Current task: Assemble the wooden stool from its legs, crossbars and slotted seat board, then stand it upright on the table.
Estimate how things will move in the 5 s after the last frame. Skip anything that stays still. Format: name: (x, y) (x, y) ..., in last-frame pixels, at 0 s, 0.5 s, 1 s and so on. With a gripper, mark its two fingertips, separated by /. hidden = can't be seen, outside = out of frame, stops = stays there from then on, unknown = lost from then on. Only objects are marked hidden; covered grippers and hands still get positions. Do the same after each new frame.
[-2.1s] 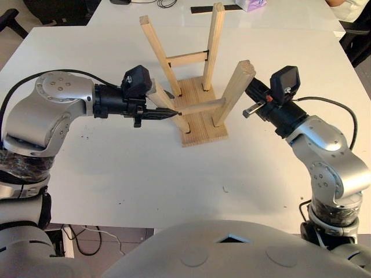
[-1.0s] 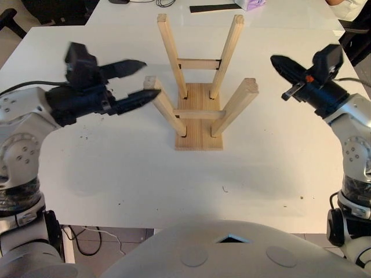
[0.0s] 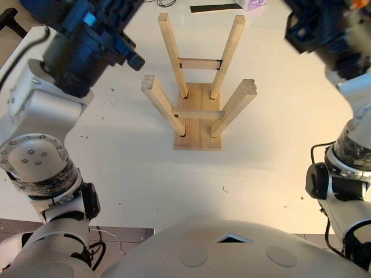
wooden stool: (201, 90) (201, 90) (201, 90) (203, 89) (200, 88) (195, 90) (202, 104) (203, 108) (204, 108) (205, 109) (206, 110)
left gripper: outside (176, 41)/(174, 43) (166, 25)/(163, 27) (187, 45)/(185, 47) (168, 99)/(166, 99) (166, 131)/(164, 130) (169, 126)/(167, 125) (142, 132)/(141, 130) (144, 141)/(142, 140) (155, 152)/(153, 150) (164, 160)/(162, 158)
right gripper: outside (210, 54)/(211, 56) (235, 0)/(237, 0) (212, 49)/(213, 51) (221, 75)/(222, 75) (218, 103)/(219, 101) (192, 136)/(193, 134) (234, 152)/(236, 151) (246, 148)/(247, 147) (246, 141)/(247, 139) (246, 136)/(247, 134)

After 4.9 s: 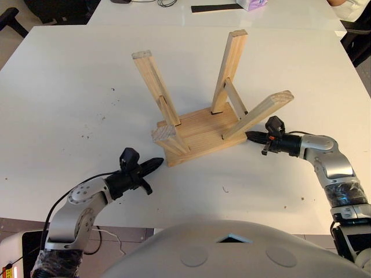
wooden stool: (206, 109) (209, 114) (209, 134) (226, 127) (222, 123) (213, 123) (213, 120) (213, 119) (213, 119) (213, 119) (212, 115)
left gripper: (163, 160)/(162, 159) (165, 158)/(163, 157) (159, 176)/(157, 174) (159, 166)/(157, 164) (156, 159)/(154, 157) (152, 154)/(150, 152) (151, 156)/(148, 153) (147, 168)/(144, 163) (160, 169)/(153, 154) (170, 164)/(163, 146) (170, 156)/(164, 144)
right gripper: (246, 134)/(246, 133) (249, 142)/(249, 140) (252, 172)/(252, 171) (268, 177)/(269, 174) (271, 171)/(272, 167) (269, 164)/(270, 161) (266, 161)/(270, 157) (262, 163)/(268, 158) (254, 168)/(259, 152) (245, 168)/(251, 150) (243, 162)/(249, 150)

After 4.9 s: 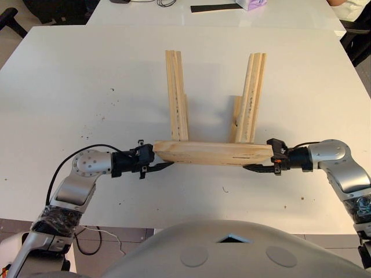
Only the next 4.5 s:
wooden stool: (213, 119) (208, 99) (203, 79) (194, 57) (209, 48) (211, 63) (227, 69) (235, 74) stops
left gripper: (174, 163)/(167, 149) (157, 128)/(153, 125) (140, 94)/(140, 100) (118, 56)/(125, 76) (143, 36)/(151, 57) (154, 49)/(158, 66) (122, 46)/(131, 69) (113, 54)/(117, 74) (106, 65)/(86, 81) (133, 103)/(108, 108)
right gripper: (243, 167)/(249, 153) (243, 144)/(249, 139) (242, 121)/(248, 126) (243, 85)/(246, 101) (275, 28)/(266, 53) (268, 45)/(260, 65) (294, 41)/(282, 68) (315, 40)/(305, 65) (339, 47)/(357, 61) (295, 78)/(317, 83)

